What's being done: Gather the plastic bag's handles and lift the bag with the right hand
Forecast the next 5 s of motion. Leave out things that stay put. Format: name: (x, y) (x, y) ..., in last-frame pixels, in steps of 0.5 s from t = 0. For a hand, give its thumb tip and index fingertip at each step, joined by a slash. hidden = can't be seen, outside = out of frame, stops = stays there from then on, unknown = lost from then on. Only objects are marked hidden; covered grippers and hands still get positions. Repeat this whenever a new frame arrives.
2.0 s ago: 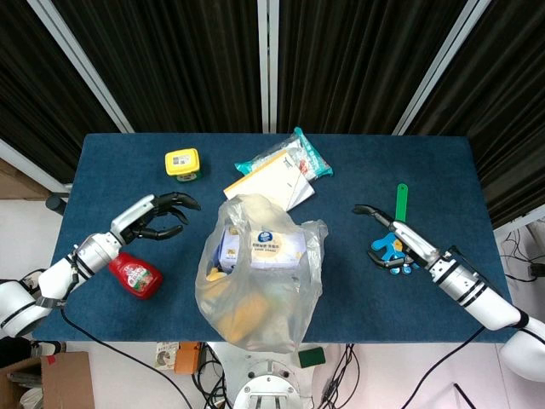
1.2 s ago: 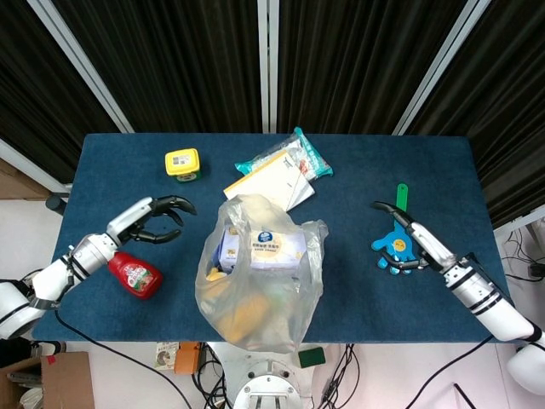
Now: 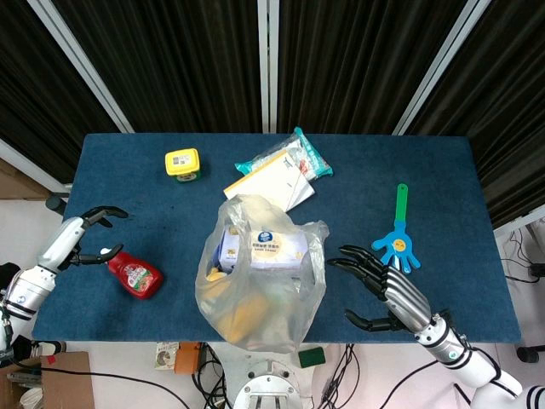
left robot hand: (122, 245)/(129, 216) (118, 247)/(125, 217) (116, 247)/(123, 216) (115, 246)/(123, 216) (98, 238)/(111, 211) (99, 240)/(106, 200) (120, 235)/(105, 167) (174, 234)/(163, 159) (217, 236)/(215, 158) (242, 231)/(245, 149) (252, 232)/(259, 144)
right robot hand: (346, 312)/(327, 262) (315, 310)/(295, 258) (310, 337)/(283, 263) (307, 338)/(275, 258) (321, 325)/(286, 242) (339, 313)/(306, 230) (342, 311)/(309, 231) (341, 312)/(308, 231) (341, 310)/(307, 230) (341, 307)/(307, 228) (339, 306)/(304, 229)

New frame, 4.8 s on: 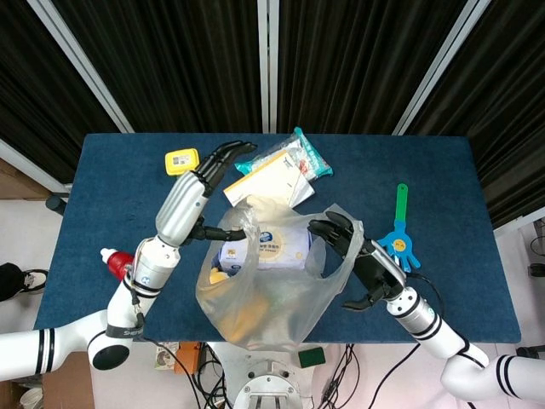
translucent plastic bag: (270, 273) (270, 277) (269, 279) (267, 280) (261, 280) stops
left robot hand: (249, 233)/(256, 147) (255, 231)/(263, 140) (255, 230)/(263, 138) (255, 229)/(263, 135) (259, 230)/(269, 135) (260, 231)/(272, 134) (262, 228)/(274, 131) (266, 226)/(280, 130) (272, 233)/(292, 138) (278, 238)/(302, 143) (283, 230)/(313, 137)
right robot hand: (342, 305)/(307, 227) (335, 307)/(301, 232) (318, 315)/(282, 239) (300, 321)/(261, 245) (281, 320)/(241, 247) (269, 318)/(228, 247) (259, 322)/(216, 251) (259, 325)/(215, 253) (259, 321)/(215, 247) (260, 318)/(214, 244) (256, 320)/(213, 246)

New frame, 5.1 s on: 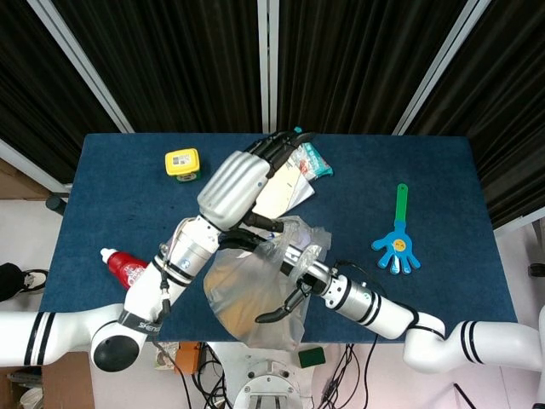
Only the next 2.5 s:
translucent plastic bag: (261, 280) (261, 279) (260, 276) (259, 275) (264, 268) (271, 255)
white and purple tissue pack: (266, 254) (266, 254) (266, 253) (267, 251) (276, 246) (285, 236)
yellow soft item: (240, 302) (240, 301) (237, 298) (234, 295) (232, 281) (236, 261)
left robot hand: (284, 227)/(315, 135) (273, 209)/(297, 123) (245, 196)/(256, 117) (215, 186)/(218, 114) (181, 179)/(175, 112) (149, 170)/(137, 112)
right robot hand: (255, 320)/(212, 247) (260, 321)/(214, 248) (260, 309)/(214, 239) (256, 301)/(211, 228) (245, 290)/(201, 214) (236, 273)/(192, 185)

